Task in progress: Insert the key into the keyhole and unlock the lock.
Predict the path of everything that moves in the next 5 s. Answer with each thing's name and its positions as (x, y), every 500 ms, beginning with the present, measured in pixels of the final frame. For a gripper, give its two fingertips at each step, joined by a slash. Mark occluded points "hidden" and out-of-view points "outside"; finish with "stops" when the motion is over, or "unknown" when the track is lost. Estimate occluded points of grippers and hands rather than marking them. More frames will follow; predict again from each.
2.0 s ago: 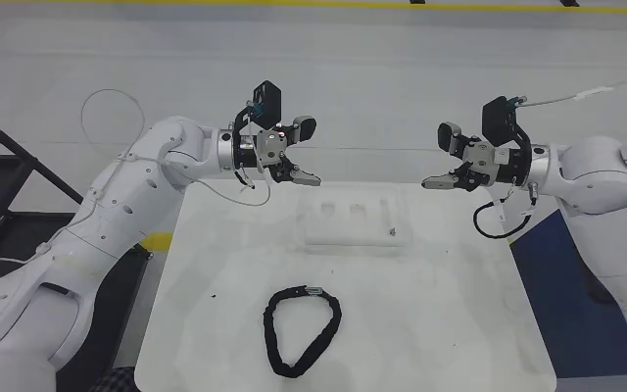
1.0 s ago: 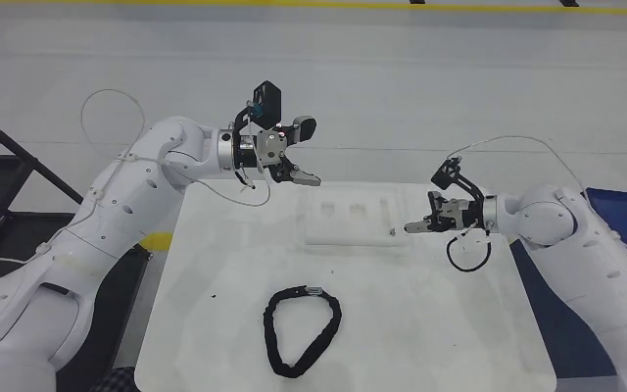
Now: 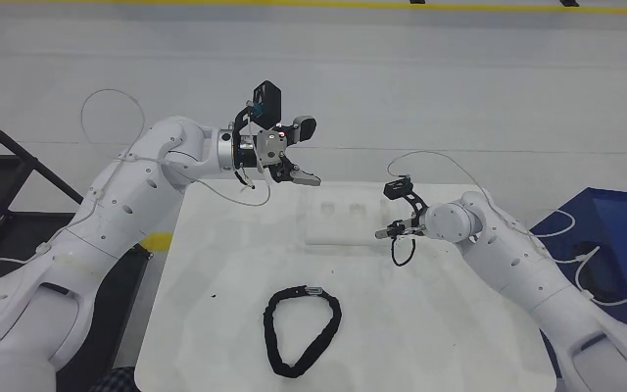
small metal key: hidden hidden (392, 232) hidden hidden hidden hidden hidden (375, 201) (366, 186) (367, 178)
robot's right gripper: (374, 236)/(413, 221) (374, 232)/(416, 223) (373, 230)/(416, 222) (365, 232)/(408, 226) (378, 236)/(398, 233) (386, 233)/(394, 232) (389, 234)/(394, 233) (390, 225)/(391, 225) (377, 207)/(378, 207) (369, 180)/(369, 180) (365, 178)/(365, 178)

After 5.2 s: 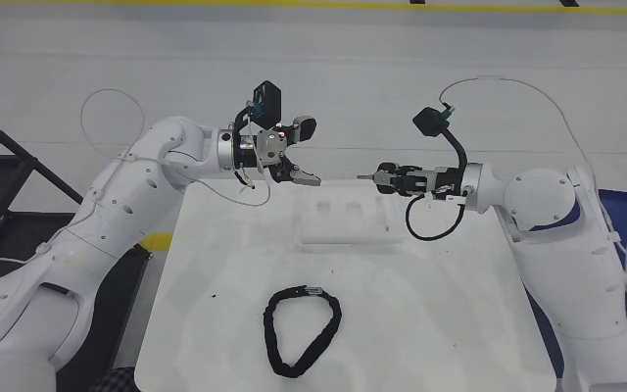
small metal key: (370, 177) (372, 177) (372, 177) (372, 177) (372, 177) (372, 177) (372, 177) (372, 177) (372, 177) (372, 177) (368, 194)
black sleeved chain lock: (302, 330) (302, 330) (302, 330) (302, 330) (302, 330) (302, 330) (302, 330) (302, 330) (302, 330) (306, 315) (315, 282)
robot's left gripper: (315, 124)/(320, 186) (316, 124)/(321, 186) (333, 185)/(327, 255) (316, 232)/(305, 296) (314, 237)/(302, 299) (313, 239)/(304, 300) (313, 263)/(303, 322) (315, 264)/(304, 320) (319, 274)/(311, 312) (321, 276)/(321, 278) (327, 244)/(327, 246)
robot's right gripper: (372, 177)/(372, 177) (374, 177)/(374, 177) (374, 177)/(374, 177) (374, 177)/(374, 177) (374, 177)/(374, 177) (374, 177)/(374, 177) (374, 177)/(374, 177) (374, 177)/(374, 177) (374, 177)/(374, 177) (374, 177)/(374, 177) (367, 199)/(368, 199)

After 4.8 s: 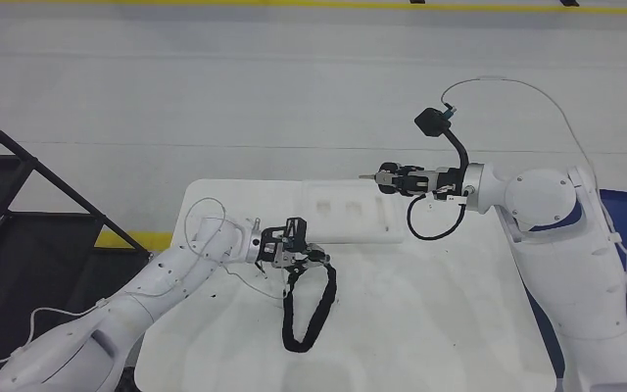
small metal key: (372, 177) (364, 209) (366, 211) (369, 213) (370, 216) (370, 221) (373, 223) (376, 224) stops
black sleeved chain lock: (310, 302) (321, 264) (325, 254) (329, 245) (339, 241) (354, 242) (357, 245) (359, 248) stops
robot's left gripper: (325, 258)/(325, 260) (327, 223)/(327, 225) (332, 213)/(333, 215) (333, 211)/(334, 213) (347, 223)/(347, 225) (358, 219)/(358, 221) (359, 217)/(360, 219) (363, 223)/(363, 225) (366, 226)/(366, 228) stops
robot's right gripper: (374, 177)/(374, 177) (366, 211)/(366, 211) (368, 213)/(369, 213) (369, 213)/(370, 212) (376, 208)/(376, 207) (370, 219)/(370, 219) (371, 222)/(372, 221) (376, 221)/(377, 221) stops

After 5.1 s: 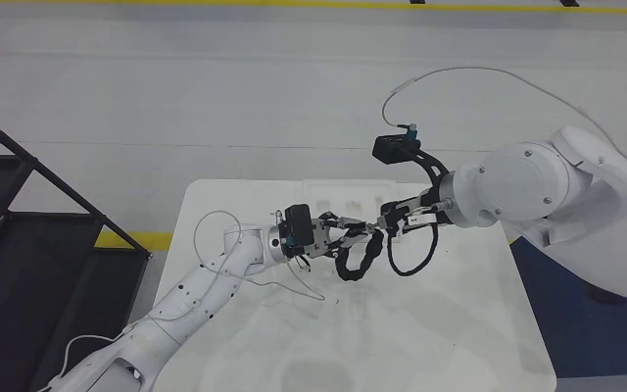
small metal key: (380, 224) (377, 225) (366, 220) (366, 220) (365, 223) (363, 229) (361, 236) (360, 243) (360, 244) (360, 246) (358, 252)
black sleeved chain lock: (359, 252) (360, 250) (358, 251) (344, 252) (334, 253) (329, 257) (328, 263) (326, 269) (329, 272) (332, 276) (332, 280)
robot's left gripper: (368, 226)/(368, 228) (369, 225)/(370, 227) (366, 224)/(366, 226) (357, 226)/(357, 228) (350, 224)/(350, 226) (346, 236)/(346, 238) (346, 244)/(346, 246) (345, 246)/(344, 248) (343, 245)/(343, 247) (344, 245)/(344, 247) (345, 252)/(345, 254)
robot's right gripper: (378, 223)/(378, 222) (374, 225)/(375, 225) (353, 220)/(385, 208) (358, 246)/(386, 194) (358, 268)/(382, 219) (365, 269)/(379, 203) (361, 277)/(360, 212) (356, 253)/(356, 228) (355, 242)/(355, 241) (356, 240)/(357, 240) (353, 259)/(360, 242)

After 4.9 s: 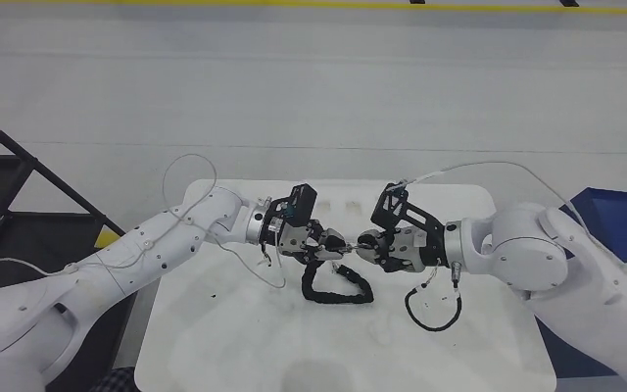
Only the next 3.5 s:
small metal key: (361, 247) (346, 271) (338, 296) (340, 315) (339, 321) stops
black sleeved chain lock: (334, 278) (324, 285) (317, 292) (317, 298) stops
robot's left gripper: (346, 251)/(346, 253) (330, 274)/(330, 276) (318, 291)/(317, 293) (321, 250)/(314, 300) (309, 180)/(307, 234) (304, 128)/(308, 186) (307, 119)/(313, 177) unknown
robot's right gripper: (355, 252)/(357, 249) (369, 264)/(393, 211) (368, 273)/(391, 217) (364, 279)/(382, 220) (377, 243)/(389, 186) (395, 202)/(402, 143) (394, 193)/(400, 135) unknown

